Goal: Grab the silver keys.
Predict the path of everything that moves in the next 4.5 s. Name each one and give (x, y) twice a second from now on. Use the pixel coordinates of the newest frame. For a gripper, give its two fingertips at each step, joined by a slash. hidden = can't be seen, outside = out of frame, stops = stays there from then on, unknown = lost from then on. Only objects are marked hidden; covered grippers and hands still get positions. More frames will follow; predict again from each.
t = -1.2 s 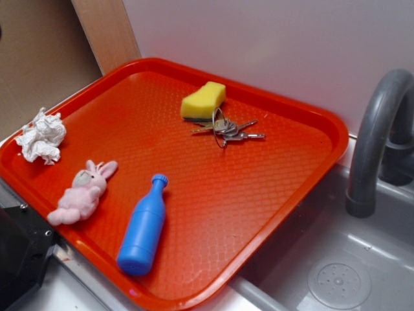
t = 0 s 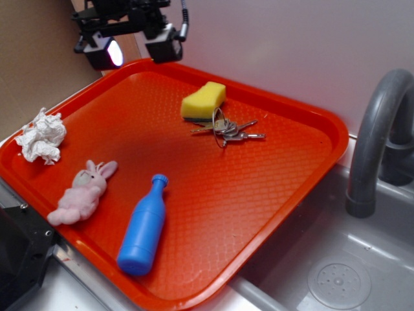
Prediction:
silver keys on a ring: (227, 129) (227, 129) (227, 129) (227, 129) (227, 129) (227, 129) (227, 129) (223, 127) (177, 95) (103, 43)
robot's right gripper: (116, 65)/(162, 59) (155, 78)/(203, 69) (173, 108)/(220, 101) (177, 130)/(214, 128) (173, 123)/(217, 125) (185, 117)/(231, 117) (200, 121)/(239, 121) (211, 121)/(226, 122) (175, 65)/(185, 67) outside/(86, 4)

